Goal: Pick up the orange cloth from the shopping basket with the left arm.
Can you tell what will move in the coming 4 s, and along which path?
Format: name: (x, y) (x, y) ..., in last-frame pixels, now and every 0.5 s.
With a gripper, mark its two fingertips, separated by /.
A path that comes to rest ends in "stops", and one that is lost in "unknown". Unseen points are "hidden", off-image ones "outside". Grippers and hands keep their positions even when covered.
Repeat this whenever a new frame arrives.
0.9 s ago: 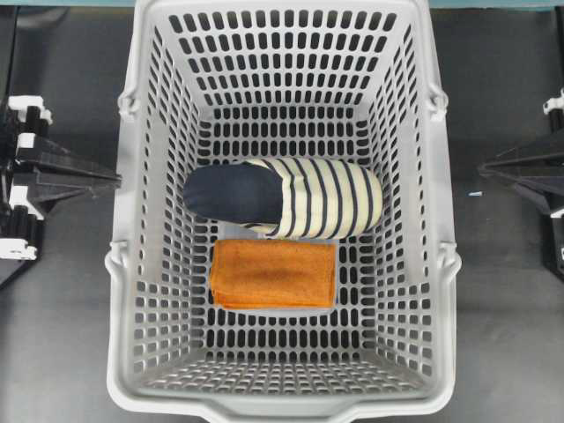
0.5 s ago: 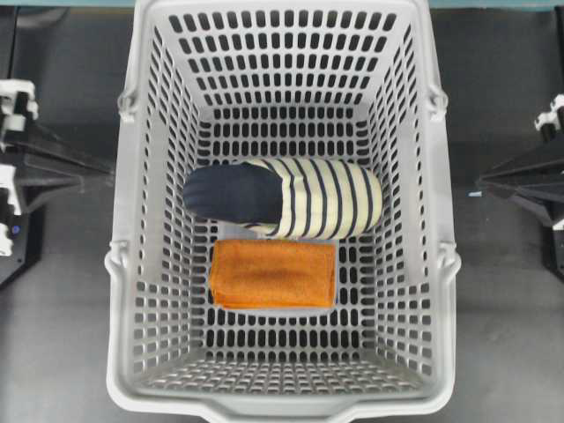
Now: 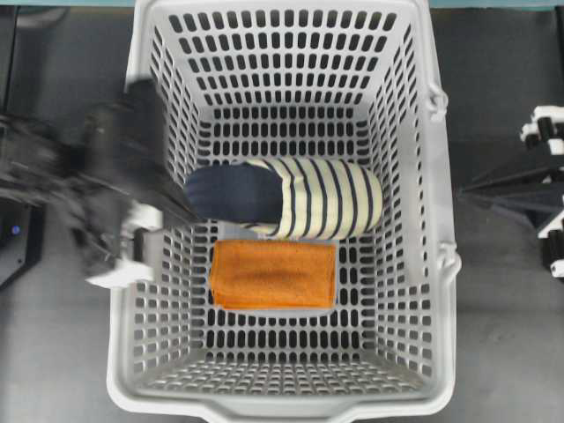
orange cloth: (273, 274) (273, 274) (273, 274) (273, 274) (270, 273) (275, 257) (275, 240) (273, 230) (275, 232)
left gripper: (199, 216)/(196, 222) (245, 224)/(237, 271) (267, 232)/(260, 299) (263, 244)/(255, 304) (261, 264)/(259, 275) (254, 237)/(253, 248) (248, 213)/(246, 224) (246, 204)/(244, 214) (249, 207)/(248, 218)

